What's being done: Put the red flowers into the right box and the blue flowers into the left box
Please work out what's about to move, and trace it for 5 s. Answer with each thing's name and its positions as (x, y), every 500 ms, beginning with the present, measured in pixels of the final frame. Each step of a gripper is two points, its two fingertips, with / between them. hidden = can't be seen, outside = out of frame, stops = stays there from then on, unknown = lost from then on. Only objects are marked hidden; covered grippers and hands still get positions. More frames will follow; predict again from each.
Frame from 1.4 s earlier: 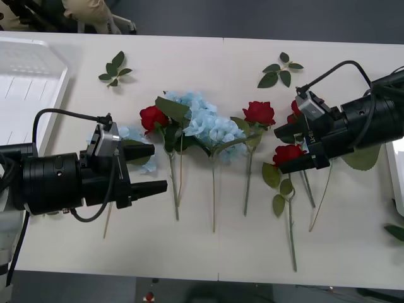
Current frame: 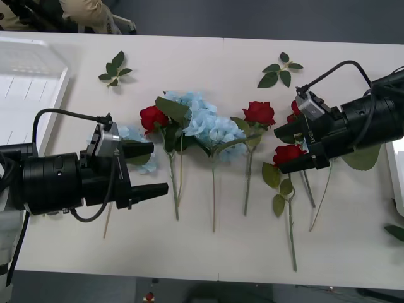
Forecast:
blue hydrangea: (120, 161) (120, 161) (120, 161) (120, 161) (120, 161) (120, 161) (120, 161) (120, 161) (121, 162) (109, 154) (86, 141)
blue hydrangea: (336, 157) (336, 157) (336, 157) (336, 157) (336, 157) (336, 157) (336, 157) (335, 157) (329, 159) (328, 155) (333, 146)
robot's left gripper: (166, 185)/(154, 149) (166, 185)/(154, 149) (166, 185)/(154, 149) (166, 182)/(155, 146) (107, 160)/(83, 147) (114, 159)/(82, 155) (119, 179)/(87, 171) (124, 188)/(95, 179) (125, 191)/(98, 178) (117, 186)/(108, 182) (106, 182)/(106, 182)
robot's right gripper: (279, 167)/(275, 136) (279, 167)/(275, 136) (279, 167)/(275, 136) (285, 179)/(283, 150) (310, 164)/(315, 140) (328, 146)/(352, 150) (320, 142)/(347, 150) (311, 149)/(340, 153) (305, 155)/(333, 159) (303, 159)/(317, 161) (312, 159)/(312, 159)

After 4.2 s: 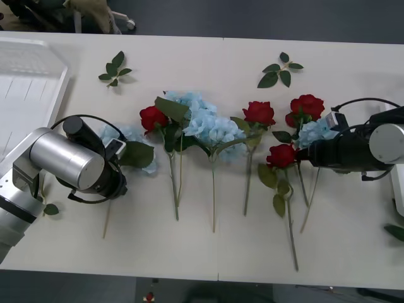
blue hydrangea: (122, 162) (100, 149) (77, 135) hidden hidden hidden hidden hidden hidden (6, 131) (6, 131)
blue hydrangea: (324, 160) (330, 151) (335, 142) (349, 117) (332, 93) (270, 87) (220, 80) (170, 73) (163, 71) (163, 70) (154, 67)
robot's left gripper: (124, 190)/(100, 179) (112, 185)/(112, 184) (91, 175)/(91, 175) outside outside outside outside (68, 130)/(58, 113) (146, 157)/(142, 133) (201, 148)/(194, 134) (197, 133)/(197, 133)
robot's right gripper: (298, 157)/(325, 160) (308, 159)/(312, 160) (321, 156)/(321, 156) (360, 130)/(360, 130) (340, 104)/(340, 104) (243, 102)/(243, 101) (182, 84)/(182, 83) (166, 85)/(166, 84) (172, 85)/(172, 85) stops

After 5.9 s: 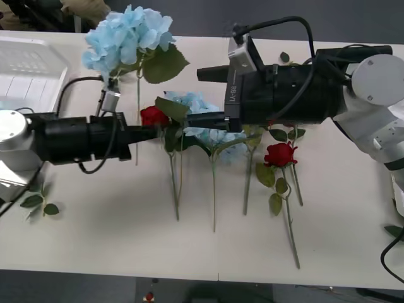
blue hydrangea: (136, 62) (69, 52) (3, 42) (16, 82) (24, 109) stops
red rose: (296, 135) (296, 135) (296, 135) (296, 135) (296, 135) (296, 135) (295, 134) (295, 130) (323, 111) (393, 71) hidden
robot's left gripper: (154, 132)/(154, 132) (13, 97)/(13, 97) outside outside outside (27, 73)/(15, 53) (139, 153)/(118, 136) (163, 172)/(137, 159) (179, 159)/(153, 151) (183, 172)/(161, 163) (174, 161)/(173, 161)
robot's right gripper: (189, 116)/(197, 76) (233, 128)/(242, 112) (243, 111)/(268, 113) (280, 108)/(313, 112) (285, 115)/(317, 120) (277, 133)/(308, 134) (280, 134)/(297, 136) (289, 133)/(289, 133) (315, 107)/(315, 107) outside outside

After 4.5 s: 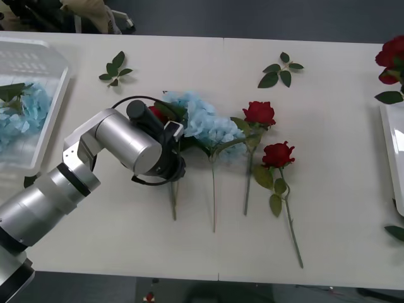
blue hydrangea: (185, 131) (186, 128) (181, 85) (175, 40) (151, 43) (116, 78) (129, 114) (140, 127) (146, 133) stops
red rose: (166, 148) (166, 145) (157, 110) (147, 72) (125, 76) (94, 111) (106, 140) (116, 151) (120, 157) stops
robot's left gripper: (183, 172)/(161, 163) (174, 161)/(173, 161) (155, 136)/(154, 136) (165, 87)/(164, 87) (141, 96)/(141, 95) (94, 132)/(93, 132) (111, 152)/(111, 152) (128, 168)/(107, 161) (115, 155)/(84, 148) (124, 166)/(101, 160) (119, 161)/(114, 159)
robot's right gripper: outside outside outside outside (386, 129)/outside (359, 154)/(390, 155) (320, 172)/(352, 174) (274, 174)/(307, 172) (266, 180)/(297, 179) (265, 182)/(294, 181) (264, 178)/(283, 177)

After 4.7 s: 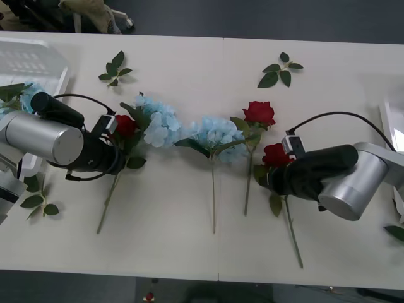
red rose: (280, 190) (275, 190) (287, 181) hidden hidden hidden hidden (399, 123) stops
red rose: (121, 158) (120, 158) (120, 158) (121, 133) (123, 92) (148, 69) (209, 71) (269, 74) (283, 75) stops
robot's left gripper: (122, 164)/(110, 161) (113, 154)/(110, 153) (118, 152)/(104, 150) (122, 162)/(121, 162) (116, 135)/(116, 135) (156, 66)/(156, 66) (261, 84)/(261, 84) (287, 92)/(287, 92) stops
robot's right gripper: (262, 182)/(291, 180) (271, 176)/(279, 176) (279, 175)/(280, 175) (349, 120)/(350, 120) outside outside outside outside outside outside (403, 140)/(396, 123)

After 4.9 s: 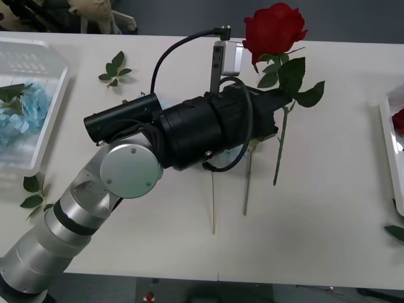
red rose: (283, 75) (283, 75) (283, 75) (282, 75) (277, 73) (275, 70) (276, 71) (319, 78) (396, 62) hidden hidden
robot's left gripper: (290, 92)/(289, 92) (290, 92)/(289, 92) (290, 92)/(289, 92) (290, 92)/(289, 92) (283, 83)/(283, 83) (287, 84)/(277, 82) (287, 87)/(253, 80) (287, 69)/(252, 68) (141, 128)/(120, 124) (140, 165)/(115, 155) (138, 164)/(124, 154)
robot's right gripper: outside (336, 151)/(329, 132) (277, 174)/(274, 153) (251, 174)/(252, 154) (241, 158)/(242, 150) (242, 154)/(242, 153) (246, 155)/(246, 155) (302, 147)/(302, 147) outside outside outside

